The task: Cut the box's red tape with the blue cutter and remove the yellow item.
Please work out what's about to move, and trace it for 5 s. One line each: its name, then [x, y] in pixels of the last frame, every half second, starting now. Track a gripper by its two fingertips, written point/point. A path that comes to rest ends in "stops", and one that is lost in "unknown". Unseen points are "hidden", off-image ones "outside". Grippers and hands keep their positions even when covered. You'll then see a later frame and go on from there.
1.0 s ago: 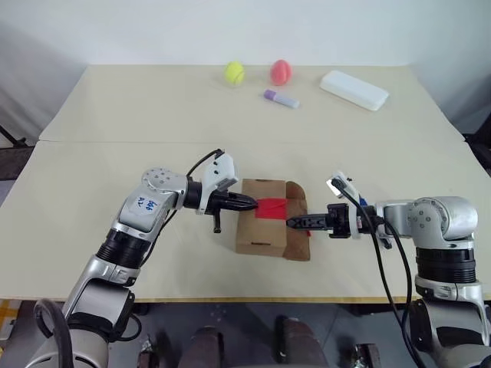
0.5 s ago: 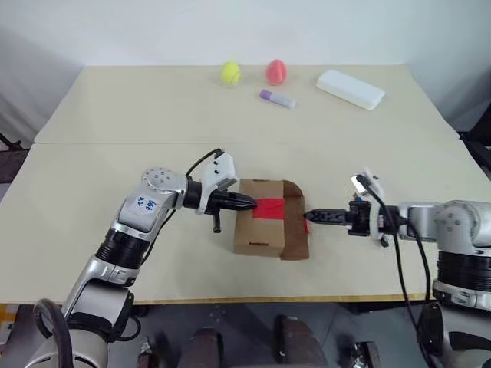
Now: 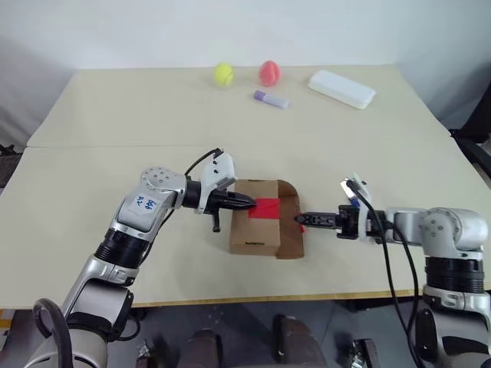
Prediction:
cardboard box with red tape: [266, 219] [262, 219] [262, 219] [269, 211] [280, 200] [285, 193] [279, 195] [280, 196] [282, 208] [285, 206] [292, 195]
yellow plush toy: hidden hidden hidden hidden hidden hidden hidden hidden [265, 223] [269, 213] [266, 206]
left gripper: [256, 205]/[255, 202] [256, 204]/[255, 201] [258, 203]/[256, 200] [258, 202]/[256, 199] [257, 199]/[255, 196] [257, 195]/[256, 192] [273, 193]/[271, 189] [259, 204]/[256, 201] [239, 225]/[237, 221] [242, 210]/[242, 206] [245, 191]/[240, 166]
right gripper: [295, 219]/[296, 217] [275, 219]/[276, 217] [274, 222]/[276, 220] [277, 209]/[280, 206] [283, 186]/[287, 182] [285, 175]/[289, 169] [280, 179]/[284, 173] [291, 171]/[295, 166] [308, 180]/[311, 175] [308, 202]/[313, 193] [313, 181]/[342, 154]

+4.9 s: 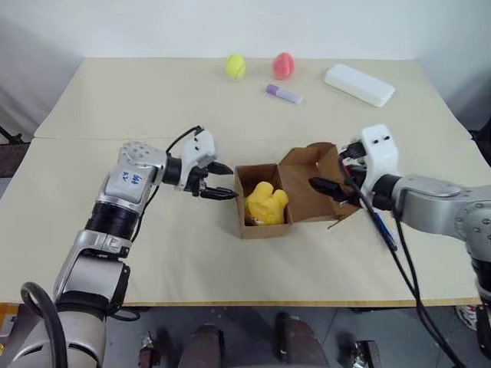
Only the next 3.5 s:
cardboard box with red tape: [291, 195] [295, 196] [289, 193] [291, 194] [278, 195] stops
yellow plush toy: [265, 206] [268, 207] [262, 205] [266, 203] [263, 119] [145, 173] [133, 172] [121, 172]
left gripper: [239, 195]/[234, 173] [269, 176]/[266, 140] [262, 220]/[265, 197] [272, 204]/[272, 192] [268, 117]/[265, 110] [152, 170]/[150, 165] [159, 198]/[148, 180] [166, 225]/[147, 195]
right gripper: [308, 181]/[338, 154] [329, 182]/[357, 156] [351, 203]/[377, 163] [351, 202]/[380, 163] [346, 204]/[370, 160] [338, 200]/[356, 157] [357, 212]/[372, 175] [376, 224]/[388, 192]

